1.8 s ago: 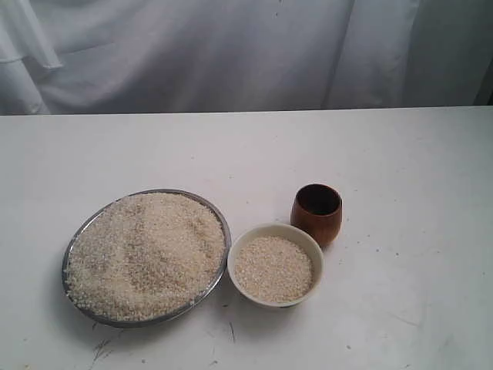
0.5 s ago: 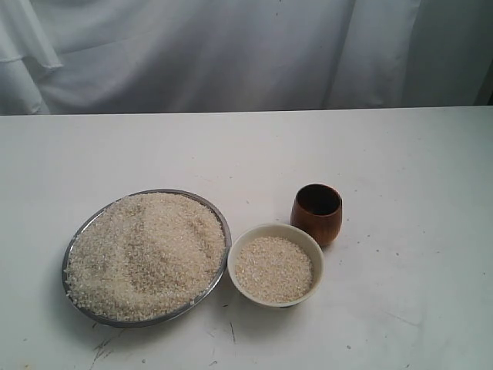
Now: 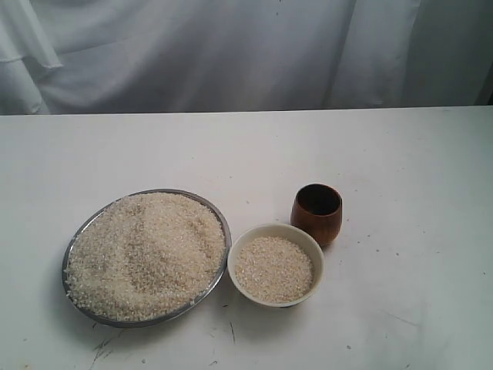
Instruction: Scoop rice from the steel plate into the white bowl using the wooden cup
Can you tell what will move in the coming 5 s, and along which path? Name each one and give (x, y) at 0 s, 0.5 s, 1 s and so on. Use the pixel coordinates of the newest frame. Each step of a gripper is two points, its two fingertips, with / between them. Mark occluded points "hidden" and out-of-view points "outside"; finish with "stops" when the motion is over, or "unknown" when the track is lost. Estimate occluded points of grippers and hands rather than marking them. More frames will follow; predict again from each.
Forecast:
wooden cup: (317, 215) (317, 215) (317, 215) (317, 215) (317, 215) (317, 215) (317, 215) (317, 215) (316, 215) (314, 211) (309, 206)
robot's right gripper: outside (429, 86)/(429, 86) (385, 162)/(385, 162) (396, 177)/(396, 177) (390, 180)/(390, 180) (359, 212)/(359, 212) (369, 209)/(369, 209) (361, 221)/(373, 202) (336, 228)/(354, 201) (319, 230)/(337, 202) (301, 211)/(325, 186)

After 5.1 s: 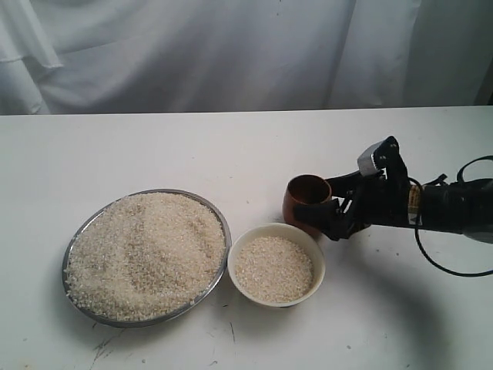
wooden cup: (307, 205) (309, 202) (310, 197) (312, 186) (314, 175) (305, 143) (204, 173) (152, 188) (144, 189) (143, 196) (138, 212)
robot's right gripper: (298, 212)/(323, 187) (295, 219)/(320, 191) (291, 211)/(319, 183) (291, 214)/(320, 186) (294, 209)/(319, 186) (291, 152)/(320, 126) (183, 196)/(208, 156) (128, 225)/(156, 181) (128, 224)/(156, 181) (125, 227)/(154, 185) (118, 246)/(146, 204)

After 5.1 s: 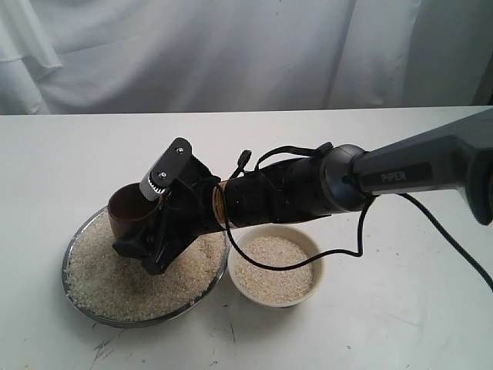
wooden cup: (136, 215) (141, 211) (153, 204) (155, 199) (156, 193) (156, 188) (148, 193) (148, 182) (154, 161) (152, 167) (152, 178)
robot's right gripper: (117, 247)/(145, 205) (121, 242)/(151, 202) (140, 232)/(170, 193) (136, 239)/(167, 199) (131, 223)/(163, 184) (152, 218)/(167, 168) (123, 221)/(163, 192) (120, 227)/(158, 195) (140, 184)/(175, 146) (163, 183)/(192, 137) (155, 217)/(180, 166)

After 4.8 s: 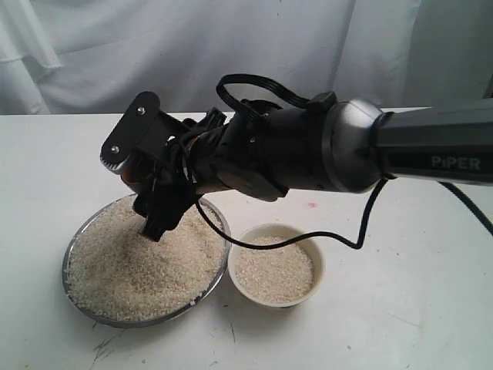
wooden cup: (151, 170) (154, 189) (155, 203) (154, 214) (160, 225) (188, 233) (187, 231) (187, 231) (185, 230) (176, 227) (167, 227)
robot's right gripper: (148, 202)/(177, 154) (155, 220)/(178, 170) (156, 238)/(180, 189) (147, 251)/(173, 202) (144, 251)/(173, 204) (140, 247)/(170, 199) (128, 196)/(161, 147) (219, 219)/(238, 189) (223, 230)/(239, 204) (213, 227)/(228, 204) (192, 207)/(208, 185)

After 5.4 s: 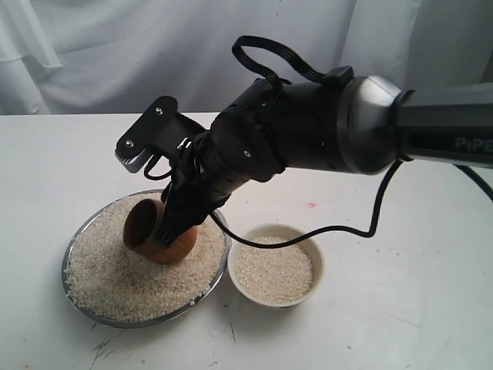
wooden cup: (159, 231) (153, 235) (150, 236) (147, 237) stops
robot's right gripper: (177, 209)/(193, 186) (166, 213)/(182, 190) (164, 215)/(180, 191) (203, 196)/(213, 166) (182, 208)/(192, 181) (206, 187)/(225, 166) (210, 193)/(216, 172) (172, 232)/(179, 189) (155, 246)/(165, 200) (144, 238)/(161, 195) (146, 249)/(160, 195)

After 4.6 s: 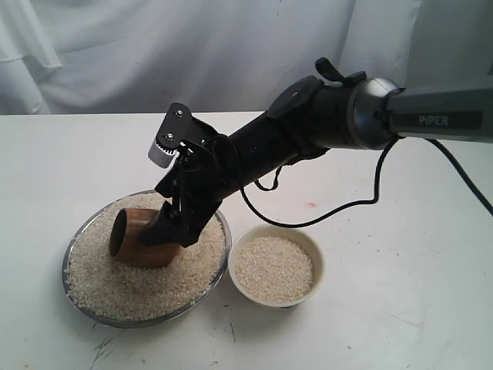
wooden cup: (146, 237) (146, 237) (146, 237) (146, 237) (148, 235) (152, 226) (158, 210) (164, 193) (166, 218) (170, 215) hidden
robot's right gripper: (144, 239)/(161, 194) (146, 253)/(158, 198) (147, 259)/(157, 202) (145, 270)/(155, 214) (144, 268)/(154, 212) (145, 266)/(156, 218) (143, 267)/(156, 221) (160, 228)/(170, 177) (171, 255)/(168, 198) (189, 252)/(185, 196) (169, 258)/(174, 200)

